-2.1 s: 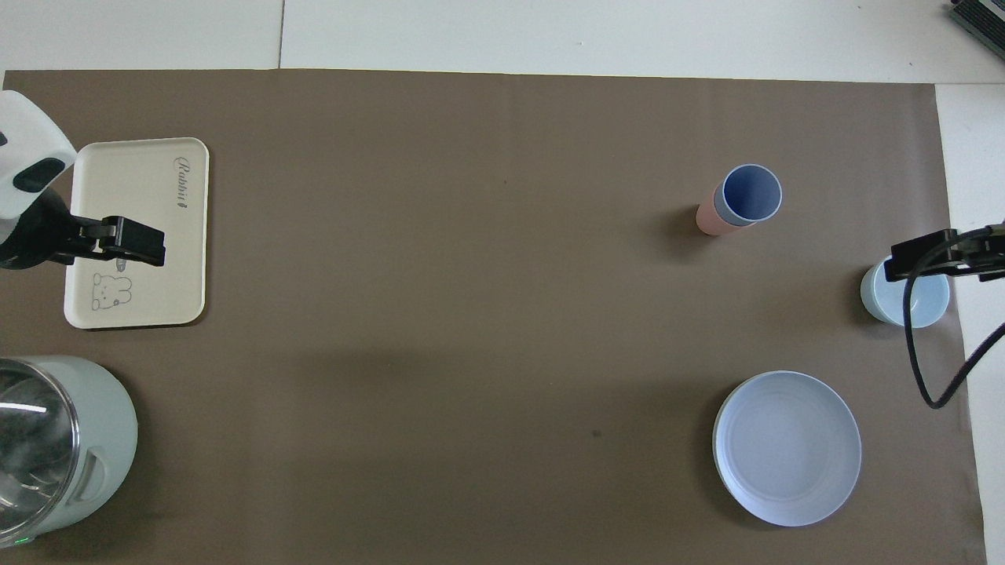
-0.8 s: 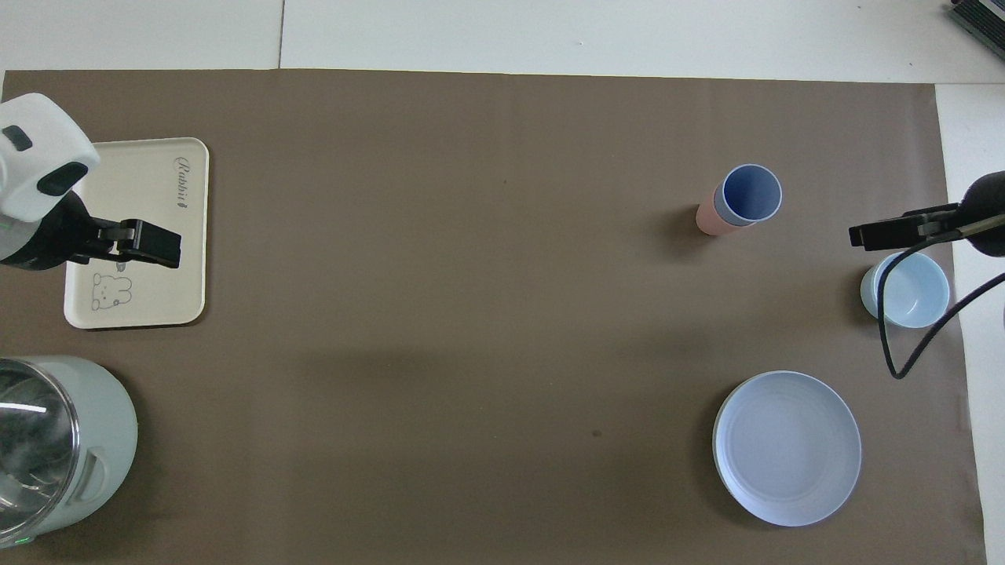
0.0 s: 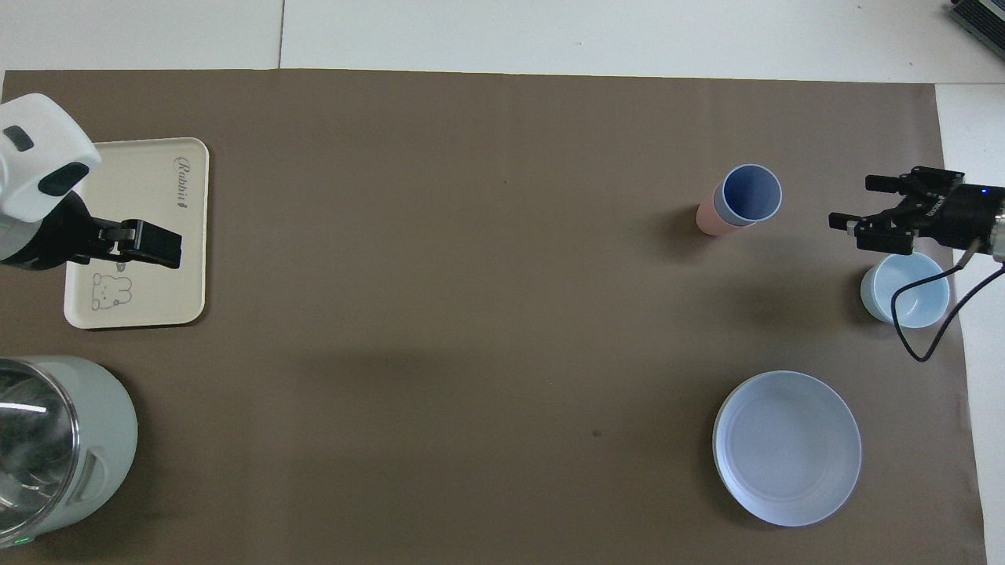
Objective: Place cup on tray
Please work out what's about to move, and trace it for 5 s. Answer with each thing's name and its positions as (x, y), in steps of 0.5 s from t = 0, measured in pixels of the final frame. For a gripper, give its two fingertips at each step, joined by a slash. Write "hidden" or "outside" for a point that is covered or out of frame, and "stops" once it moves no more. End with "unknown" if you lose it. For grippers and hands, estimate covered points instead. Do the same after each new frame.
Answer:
blue cup: (741, 199) (741, 199) (741, 199) (741, 199) (740, 200) (731, 201) (722, 186) (690, 173) (638, 198) (603, 229) (588, 241)
pink cup: (730, 206) (730, 206) (730, 206) (730, 206) (729, 206) (723, 207) (715, 195) (689, 186) (646, 212) (619, 244) (607, 254)
robot's left gripper: (171, 257)/(86, 254) (170, 257)/(85, 254) (170, 257)/(85, 254) (170, 257)/(85, 254) (165, 257)/(80, 254) (167, 257)/(82, 254) (167, 257)/(82, 254) (203, 232)/(126, 236) (317, 192)/(263, 218) (466, 168)/(418, 201) (544, 197)/(500, 221)
robot's right gripper: (867, 182)/(832, 217) (823, 184)/(793, 221) (789, 193)/(761, 231) (757, 196)/(728, 234) (744, 194)/(713, 232) (729, 192)/(700, 226) (721, 178)/(691, 211) (706, 165)/(673, 207) (651, 197)/(619, 245) (630, 221)/(601, 274) (618, 232)/(592, 286)

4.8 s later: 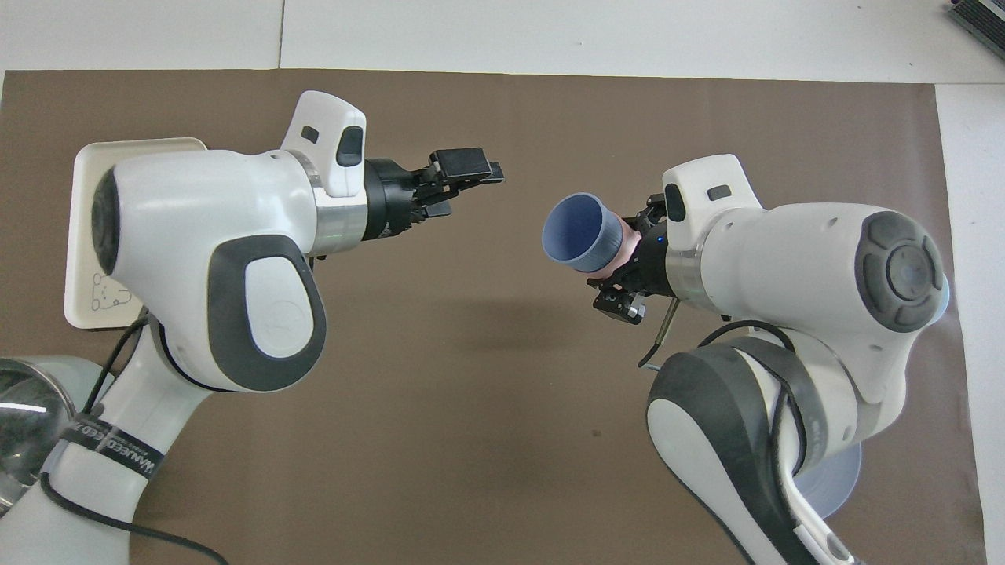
blue cup: (594, 237) (579, 248) (581, 248) (583, 245) (574, 244) (419, 178) (238, 166) (120, 174) (103, 195) (111, 207) (111, 206)
pink cup: (611, 251) (601, 259) (601, 259) (605, 257) (602, 259) (608, 253) (680, 200) (730, 174) (759, 180) (769, 200) (758, 210)
robot's left gripper: (533, 186)/(486, 214) (564, 228)/(524, 246) (561, 242)/(534, 254) (544, 243)/(540, 245) (536, 241)/(532, 243) (381, 171)/(378, 172) (193, 146)/(189, 147) (55, 170)/(51, 171) (66, 196)/(62, 197) (78, 190)/(45, 197) (68, 177)/(32, 185)
robot's right gripper: (622, 229)/(595, 283) (616, 233)/(590, 287) (617, 232)/(591, 287) (619, 232)/(593, 286) (616, 233)/(590, 288) (622, 230)/(595, 285) (688, 182)/(651, 230) (757, 155)/(723, 194) (765, 158)/(735, 192) (772, 184)/(746, 219) (762, 192)/(736, 225)

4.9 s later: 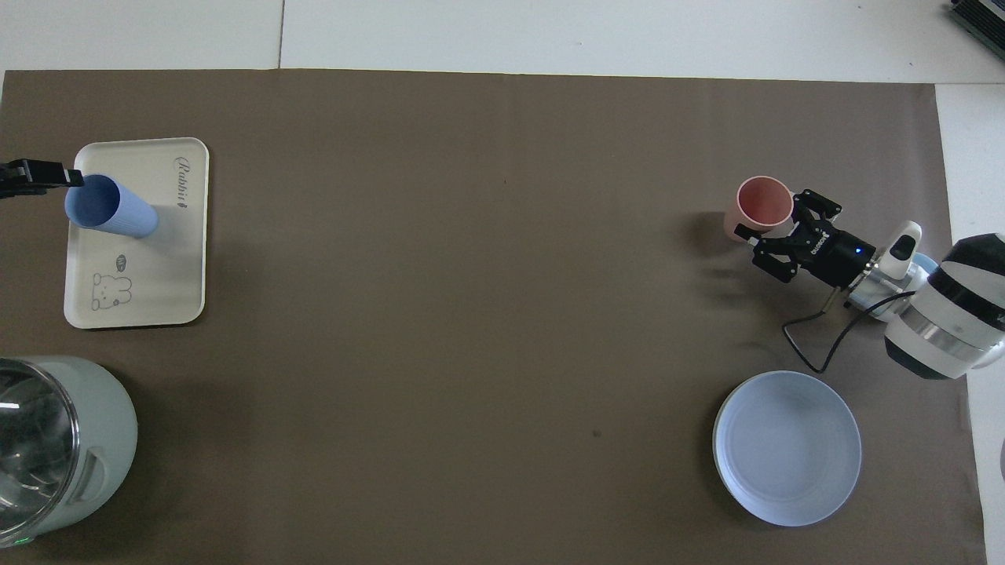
robot's left gripper: (73, 176)/(37, 184) (69, 211)/(21, 211) (92, 223)/(35, 219) (94, 249)/(35, 247) (117, 258)/(61, 258) (122, 249)/(66, 251) (126, 239)/(42, 242) (125, 238)/(42, 242) (123, 237)/(40, 241) (109, 233)/(23, 237) (100, 234)/(11, 237)
robot's right gripper: (763, 191)/(737, 225) (767, 190)/(736, 229) (770, 189)/(740, 229) (782, 181)/(751, 223) (825, 178)/(794, 219) (881, 191)/(843, 238) (898, 218)/(840, 256) (856, 254)/(784, 274) (980, 282)/(889, 297) (977, 273)/(889, 282) (989, 278)/(901, 284)

